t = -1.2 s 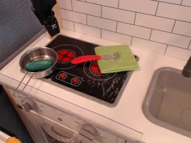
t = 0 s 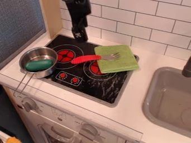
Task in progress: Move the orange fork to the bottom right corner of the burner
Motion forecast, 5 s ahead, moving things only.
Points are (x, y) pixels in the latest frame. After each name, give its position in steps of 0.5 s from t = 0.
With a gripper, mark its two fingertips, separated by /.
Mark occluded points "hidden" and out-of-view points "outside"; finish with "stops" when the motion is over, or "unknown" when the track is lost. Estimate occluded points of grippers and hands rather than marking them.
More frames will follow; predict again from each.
fork with red-orange handle: (95, 58) (95, 58) (95, 58) (95, 58) (95, 58) (95, 61) (95, 65) (95, 69) (101, 84) (106, 91) (107, 91)
black robot gripper: (81, 41)/(84, 38) (83, 58)/(85, 52) (85, 67)/(86, 57) (86, 66)/(87, 57) (86, 64)/(87, 57) (81, 67)/(84, 60) (77, 70)/(80, 63) (72, 73)/(77, 66) (80, 87)/(85, 80) (87, 95)/(92, 86) (89, 95)/(94, 84)

